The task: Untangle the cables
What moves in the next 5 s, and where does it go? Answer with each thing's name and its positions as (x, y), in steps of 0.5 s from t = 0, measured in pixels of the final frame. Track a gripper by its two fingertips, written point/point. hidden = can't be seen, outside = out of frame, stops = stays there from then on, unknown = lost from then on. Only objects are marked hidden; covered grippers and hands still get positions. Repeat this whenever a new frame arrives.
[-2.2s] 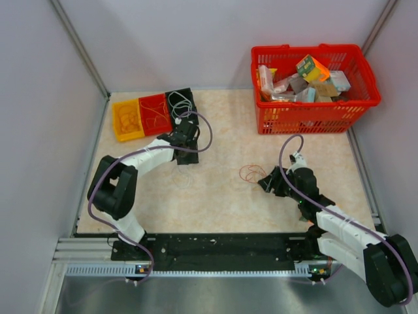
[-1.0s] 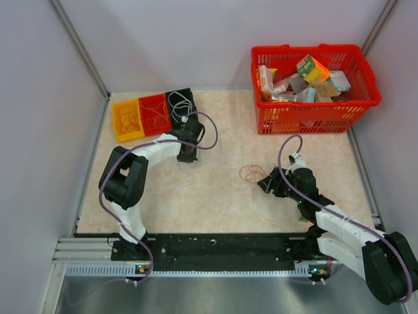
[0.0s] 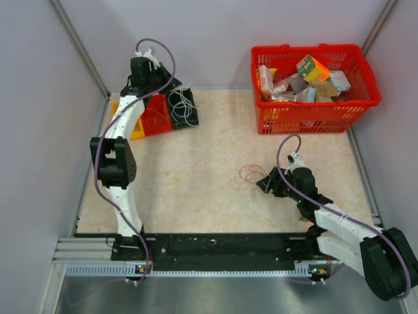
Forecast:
white cable: (185, 107) (189, 109) (201, 112) (182, 94) (183, 100) (183, 105) (183, 107) stops
robot's left gripper: (180, 83)/(180, 83) (190, 93)/(190, 93) (198, 92)/(198, 92) (184, 83)/(184, 83) (183, 102)/(183, 102) (177, 107)/(180, 106) (168, 114)/(184, 106) (207, 141)/(221, 140) (234, 184)/(247, 190) (237, 178)/(251, 185) (241, 185)/(241, 185)
robot's right gripper: (257, 183)/(268, 184) (257, 183)/(268, 185) (258, 182)/(268, 184) (257, 182)/(268, 184) (257, 183)/(268, 185) (256, 183)/(266, 184) (256, 183)/(266, 184) (266, 181)/(277, 185) (260, 174)/(270, 177) (266, 175)/(276, 179) (265, 178)/(275, 182)

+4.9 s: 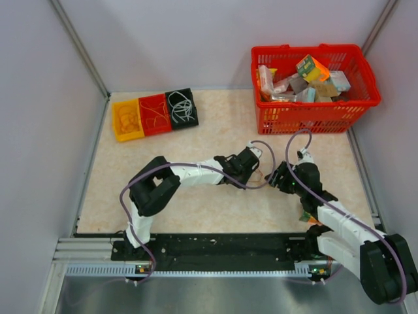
white cable: (251, 178) (245, 175) (191, 113) (184, 109) (185, 110) (183, 104) (182, 107) stops
red-orange cable: (252, 175) (246, 171) (244, 177) stops
yellow cable: (257, 179) (252, 179) (252, 179) (253, 179) (253, 179) (253, 179) (253, 179) (253, 179) (250, 181) stops
robot's left gripper: (242, 184)/(242, 184) (246, 170)/(246, 170) (210, 128)/(210, 128) (192, 120)/(192, 120) (173, 122)/(173, 122) (181, 88)/(181, 88) (179, 105)/(179, 105) (172, 111)/(186, 100) (226, 158)/(238, 159) (239, 178)/(253, 183) (247, 181)/(249, 182)
robot's right gripper: (266, 177)/(276, 181) (260, 181)/(267, 184) (269, 182)/(271, 183) (268, 182)/(271, 183) (267, 182)/(270, 183) (267, 183)/(269, 184) (266, 182)/(269, 184) (266, 182)/(268, 184) (258, 184)/(262, 185) (256, 184)/(260, 186) (255, 182)/(260, 184)

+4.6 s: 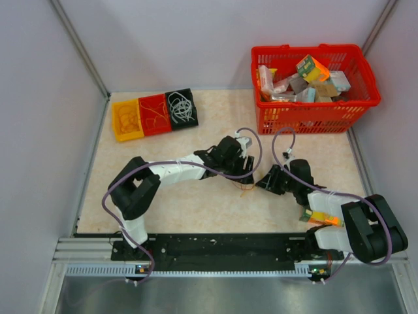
red-orange cable: (243, 179) (243, 180) (241, 185) (224, 166) (191, 148) (174, 137) (149, 118) (129, 100) (129, 91) (126, 106) (128, 118)
yellow cable: (248, 183) (248, 183) (250, 188) (256, 188) (259, 188) (259, 188) stops
robot's left gripper: (241, 178)/(253, 182) (247, 182)/(248, 182) (251, 179)/(251, 179) (231, 155)/(231, 155) (179, 125)/(179, 125) (162, 121)/(162, 121) (132, 97)/(132, 97) (124, 79)/(124, 79) (117, 74)/(117, 74) (121, 91)/(121, 91) (123, 109)/(127, 100)
robot's right gripper: (256, 184)/(260, 186) (254, 182)/(260, 184) (254, 181)/(258, 183) (264, 182)/(264, 182) stops

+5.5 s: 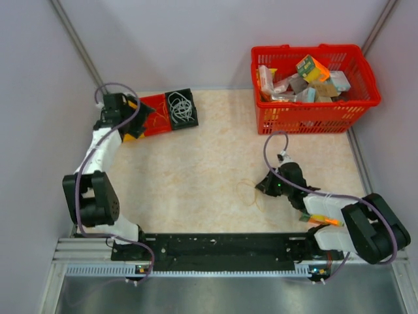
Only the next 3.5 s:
yellow cable: (249, 193) (240, 199) (240, 199) (240, 198) (225, 184) (175, 129) (162, 107) (156, 115)
robot's left gripper: (146, 128)/(155, 110) (210, 178)/(227, 178) (237, 189)/(257, 195) (242, 198)/(257, 203) (238, 194)/(238, 194) (177, 119)/(177, 119) (163, 89)/(163, 89) (156, 103)/(163, 90)
robot's right gripper: (256, 186)/(256, 186) (249, 179)/(261, 179) (282, 176)/(294, 183) stops

